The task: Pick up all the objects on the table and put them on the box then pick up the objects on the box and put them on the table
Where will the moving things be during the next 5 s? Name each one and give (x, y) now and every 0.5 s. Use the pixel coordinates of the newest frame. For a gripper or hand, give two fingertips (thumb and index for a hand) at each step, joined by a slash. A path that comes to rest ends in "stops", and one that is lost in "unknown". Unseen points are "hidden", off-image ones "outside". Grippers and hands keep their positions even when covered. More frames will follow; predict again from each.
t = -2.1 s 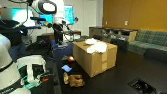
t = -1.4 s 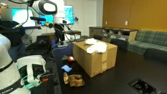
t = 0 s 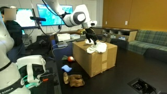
white cloth: (97, 48) (98, 48) (98, 49) (96, 47) (93, 47) (91, 51) (88, 68) (86, 82) (85, 90) (86, 92) (86, 93)
human hand: (14, 8)/(17, 9) (14, 11)/(17, 12) (13, 11)/(16, 12) (9, 8)/(12, 9) (2, 4)/(5, 5) outside outside outside outside outside outside
gripper: (96, 45)/(91, 43) (100, 48)/(95, 46) (99, 49)/(95, 48) (96, 48)/(94, 48) (92, 42)/(92, 42) (90, 44)/(90, 44) (86, 58)/(86, 58) (84, 76)/(85, 75) (84, 89)/(84, 88) (85, 90)/(86, 84) (76, 78)/(76, 71)

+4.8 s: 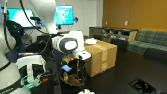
brown plush animal: (74, 80) (74, 80) (74, 80) (74, 80) (74, 80) (75, 80) (75, 77) (78, 66) (82, 53) (85, 41) (90, 40)
human hand: outside outside outside outside outside outside outside outside outside (8, 5)/(11, 6) (15, 8)/(18, 10)
gripper: (81, 82)/(82, 75) (72, 74)/(72, 68) (70, 77)/(69, 71) (69, 83)/(68, 76) (69, 86)/(67, 78) (70, 84)/(69, 80) (70, 78)/(70, 78) (70, 67)/(70, 67) (76, 54)/(76, 54) (82, 42)/(82, 42) (87, 41)/(87, 41)

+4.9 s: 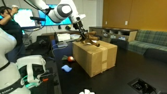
brown plush animal: (88, 39) (95, 44) (98, 46) (97, 47) (97, 47) (97, 47) (97, 47) (98, 47) stops
white plush toy with orange tip: (91, 41) (91, 41) (91, 41) (91, 41) (91, 41) (91, 41) (91, 41) (91, 41) (92, 41) (91, 40) (88, 37)
human hand: (15, 8)/(18, 9) (17, 10)/(20, 11) (16, 8)/(18, 10) (15, 5)/(18, 6) (19, 7)/(22, 8) (25, 11)/(28, 11) (27, 14)/(30, 14) (28, 15)/(30, 15) (27, 15)/(30, 15) (26, 15)/(29, 15) outside
gripper: (85, 41)/(85, 41) (91, 45)/(91, 45) (94, 48)/(94, 48) (93, 45)/(91, 43) (91, 38)/(88, 37) (89, 37)/(84, 36) (88, 40)/(83, 40) (90, 42)/(85, 42) (90, 42)/(87, 42) (89, 42)/(88, 42) (87, 39)/(87, 39)

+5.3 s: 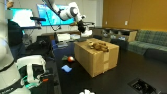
white plush toy with orange tip: (87, 33) (78, 37) (73, 50) (73, 66) (74, 77) stops
human hand: (10, 2)/(14, 3) (6, 11)/(10, 12) outside (9, 26)/(12, 27) outside outside (11, 25)/(14, 27) (13, 32)/(15, 33) stops
gripper: (84, 35)/(84, 35) (74, 35)/(74, 35) (69, 51)/(69, 50) (71, 66)/(71, 66) (74, 74)/(73, 73) (73, 72)/(71, 68) (68, 65)/(67, 61) (63, 66)/(64, 61) (65, 69)/(67, 64) (66, 70)/(69, 66) (68, 72)/(71, 68)

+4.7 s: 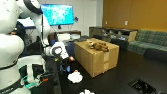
blue sponge: (65, 68) (65, 69) (65, 69) (64, 69) (63, 68) (63, 68) (63, 67) (64, 65) (69, 61) (74, 57) (76, 51)
human hand: (13, 32)/(16, 33) (13, 32)/(15, 33) (13, 32)/(16, 32) (13, 32)/(16, 32) (13, 32)/(16, 33) (13, 32)/(16, 33) (13, 29)/(16, 30) (13, 24)/(15, 25) (10, 18)/(13, 19) (7, 11)/(10, 12) (8, 7)/(12, 8)
gripper: (67, 71)/(70, 67) (68, 73)/(71, 68) (67, 71)/(69, 66) (65, 69)/(66, 65) (66, 69)/(65, 66) (65, 68)/(65, 65) (63, 67)/(63, 65) (67, 65)/(67, 65) (72, 62)/(72, 62) (78, 56)/(78, 56) (76, 49)/(76, 49)

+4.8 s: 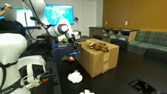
blue sponge: (75, 53) (78, 48) (81, 42) (83, 39) (82, 39) (81, 41) (84, 42) (88, 42) stops
human hand: (7, 7)/(10, 8) (11, 8)/(15, 9) (16, 9)/(19, 10) (21, 11)/(24, 12) (27, 15)/(30, 17) (31, 19)/(34, 20) (32, 20)/(35, 20) (30, 18)/(33, 19) outside outside (25, 9)/(28, 9)
gripper: (77, 52)/(77, 52) (77, 44)/(77, 44) (82, 37)/(82, 37) (86, 37)/(86, 37) (84, 38)/(84, 38) (82, 39)/(82, 39) (87, 43)/(87, 43) (91, 42)/(91, 42) (92, 42)/(91, 42) (91, 38)/(88, 38) (87, 33)/(83, 33)

